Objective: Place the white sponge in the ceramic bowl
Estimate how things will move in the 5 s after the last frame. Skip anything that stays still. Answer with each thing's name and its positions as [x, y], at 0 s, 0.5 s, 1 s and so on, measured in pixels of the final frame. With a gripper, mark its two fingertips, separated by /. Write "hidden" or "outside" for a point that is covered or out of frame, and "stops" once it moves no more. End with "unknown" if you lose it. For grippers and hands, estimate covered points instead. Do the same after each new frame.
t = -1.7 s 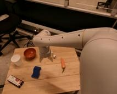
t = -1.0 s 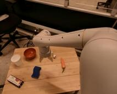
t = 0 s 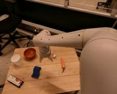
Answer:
robot's right gripper: [41, 61]/[52, 60] [40, 63]/[52, 62] [34, 71]/[45, 70] [34, 73]/[44, 72] [33, 73]/[44, 72] [33, 73]/[44, 72] [31, 70]/[42, 70] [31, 67]/[41, 68] [32, 67]/[41, 68] [34, 69]/[41, 70] [36, 66]/[37, 66]

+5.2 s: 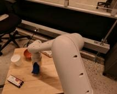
blue and white sponge: [36, 69] [35, 68] [35, 68] [35, 68] [35, 68] [35, 68] [35, 68] [31, 64] [28, 58] [30, 55] [30, 54]
robot's right gripper: [37, 65]/[37, 65] [37, 65]/[37, 65] [37, 65]/[37, 65] [37, 65]/[37, 65] [37, 65]/[37, 65] [37, 65]/[37, 65] [37, 65]/[37, 65] [34, 62]/[34, 62] [28, 53]/[29, 53] [32, 50]/[33, 50] [32, 49]/[33, 50]

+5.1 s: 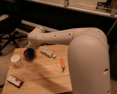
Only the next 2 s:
blue and white sponge: [30, 54] [28, 52] [27, 47] [30, 48] [32, 50]
robot's right gripper: [32, 49]/[33, 49] [30, 48]/[31, 48] [29, 44]/[29, 44] [29, 44]/[34, 44] [26, 45]/[37, 46]

